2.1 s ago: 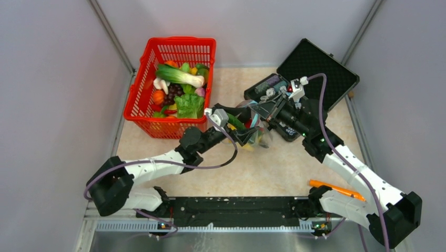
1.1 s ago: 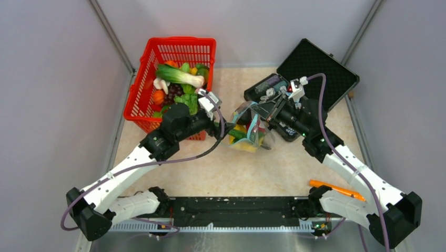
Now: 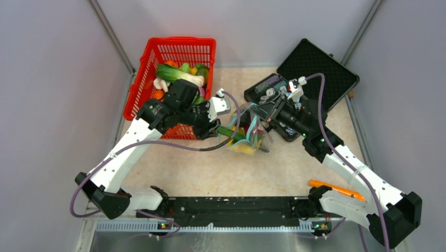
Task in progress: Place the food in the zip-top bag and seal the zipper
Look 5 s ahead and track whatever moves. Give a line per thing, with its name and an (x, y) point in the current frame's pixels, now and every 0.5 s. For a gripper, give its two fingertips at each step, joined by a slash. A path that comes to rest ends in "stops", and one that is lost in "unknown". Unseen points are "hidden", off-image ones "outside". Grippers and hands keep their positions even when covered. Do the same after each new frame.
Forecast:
clear zip-top bag with blue zipper: (246, 129) (246, 131) (247, 129) (249, 129) (248, 130) (248, 132) (249, 134) (251, 136) (250, 137) (237, 137) (228, 140)
green cucumber: (238, 135) (233, 124) (238, 123) (245, 126) (248, 129) (252, 132) (257, 135) (258, 137) (256, 138) (240, 141) (229, 147)
slender green pepper: hidden (245, 135) (247, 133) (249, 132) hidden hidden (240, 137) (243, 140) (242, 142) (239, 146) (235, 153)
yellow banana bunch: (241, 143) (241, 143) (246, 142) (247, 141) (245, 142) (245, 144) (246, 145) (247, 146) (245, 146) (230, 141) (221, 138)
dark purple eggplant: (246, 121) (246, 123) (249, 122) hidden hidden hidden (250, 124) (251, 125) (250, 126) (245, 129) (241, 133)
robot's left gripper: (215, 125)/(218, 135) (213, 125)/(214, 128) (223, 125)/(224, 128) (233, 127)/(235, 129) (242, 128)/(243, 130) (240, 129)/(248, 138) (219, 109)/(237, 123) (220, 127)/(235, 137) (235, 138)/(235, 138) (233, 121)/(233, 121) (237, 119)/(237, 119)
robot's right gripper: (250, 108)/(251, 108) (251, 107)/(251, 107) (251, 107)/(251, 107) (250, 107)/(250, 107) (250, 108)/(250, 108) (253, 109)/(253, 109) (254, 114)/(255, 114) (255, 116)/(255, 116) (255, 116)/(255, 116) (249, 126)/(251, 125) (251, 136)/(256, 126)

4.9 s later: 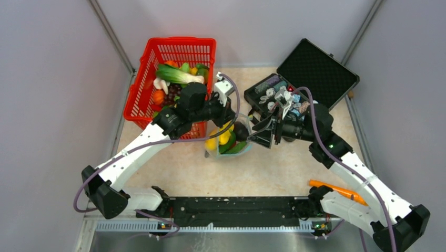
clear zip-top bag with blue zipper: (228, 138) (230, 144) (233, 150) (232, 153) (231, 154) (229, 149) (236, 149) stops
green cucumber: (229, 143) (231, 152) (232, 159) (231, 161) (231, 162) (230, 156) (229, 152) (229, 151) (229, 151) (231, 153) (233, 156)
slender green pepper: (236, 148) (235, 158) (236, 165) (234, 168) (233, 168) (229, 161) (233, 152) (233, 152) (234, 152) (237, 152) (239, 153)
yellow banana bunch: (219, 138) (223, 143) (226, 150) (226, 152) (226, 152) (224, 152) (224, 147) (224, 146) (225, 146) (228, 146) (230, 146)
dark purple eggplant: (240, 132) (242, 139) (245, 147) (246, 151) (247, 152) (247, 151) (249, 154) stops
robot's left gripper: (237, 116)/(237, 116) (237, 122)/(237, 122) (238, 130)/(238, 130) (239, 135)/(239, 135) (239, 134)/(239, 134) (238, 126)/(239, 140) (246, 111)/(248, 130) (255, 126)/(256, 133) (254, 131)/(254, 131) (251, 132)/(251, 132) (248, 134)/(248, 134)
robot's right gripper: (247, 137)/(251, 128) (256, 128)/(264, 116) (256, 150)/(258, 132) (250, 146)/(250, 134) (248, 142)/(248, 139) (250, 137)/(250, 137) stops

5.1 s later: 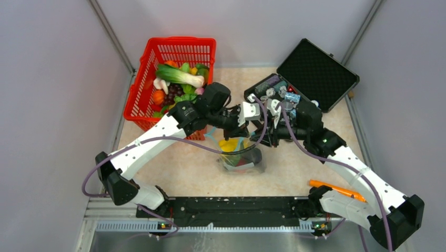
green cucumber: (233, 156) (233, 156) (233, 155) (233, 153) (233, 154) (233, 155) (233, 156) (229, 155) stops
yellow banana bunch: (231, 146) (231, 146) (230, 146) (229, 146) (229, 146) (228, 147) (227, 147) (226, 147) (224, 149) (222, 150) (226, 149)
robot's left gripper: (249, 135)/(249, 135) (250, 135)/(250, 135) (250, 135)/(250, 135) (246, 133)/(246, 133) (245, 134)/(245, 134) (245, 134)/(245, 134) (245, 134)/(245, 134) (242, 133)/(242, 133) (236, 135)/(236, 135) (233, 136)/(233, 136) (239, 138)/(239, 138)
robot's right gripper: (250, 138)/(250, 135) (249, 137)/(249, 135) (251, 136)/(251, 136) (252, 135)/(252, 135) (249, 139)/(250, 134) (247, 134)/(248, 131) (248, 134)/(248, 134) (250, 133)/(250, 133) (253, 133)/(253, 133) (252, 136)/(254, 131) (252, 140)/(256, 126)

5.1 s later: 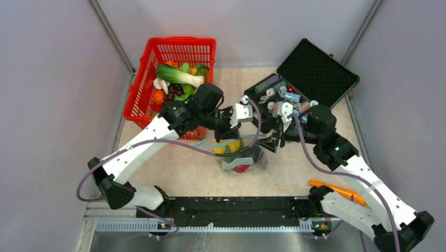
green cucumber: (228, 155) (229, 156) (229, 157) (230, 157) (230, 155) (229, 152) (229, 151) (229, 152) (230, 152) (226, 152) (228, 145)
yellow banana bunch: (227, 148) (229, 149) (229, 150) (229, 149) (229, 148) (230, 145) (230, 145) (232, 145) (232, 145) (229, 143) (229, 139)
robot's left gripper: (240, 138)/(240, 138) (241, 139)/(241, 139) (242, 141)/(242, 141) (241, 139)/(241, 139) (241, 137)/(241, 137) (229, 137)/(229, 137) (219, 137)/(219, 137) (206, 140)/(206, 140) (201, 140)/(201, 140) (196, 136)/(196, 136) (190, 119)/(203, 138)
robot's right gripper: (253, 140)/(256, 126) (252, 146)/(252, 132) (248, 141)/(248, 131) (247, 135)/(247, 135) (248, 136)/(248, 136) (250, 135)/(250, 135) (252, 135)/(252, 135) (253, 136)/(253, 136) (253, 135)/(253, 135) (253, 135)/(253, 134) (250, 132)/(253, 125)

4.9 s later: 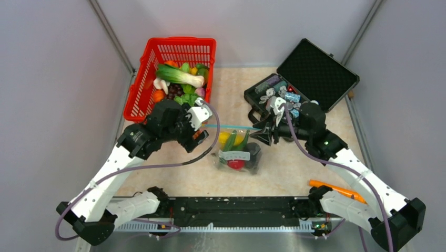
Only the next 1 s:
clear zip-top bag with blue zipper: (237, 148) (238, 140) (233, 137)
slender green pepper: (242, 143) (242, 133) (232, 134)
yellow banana bunch: (230, 139) (226, 135) (219, 142)
red tomato: (236, 162) (240, 155) (239, 146)
dark purple eggplant: (252, 154) (254, 146) (247, 135)
robot's left gripper: (190, 123)/(202, 141) (193, 106)/(210, 122) (178, 95)/(200, 101)
robot's right gripper: (250, 134)/(252, 126) (257, 120)/(268, 110) (283, 104)/(305, 104)

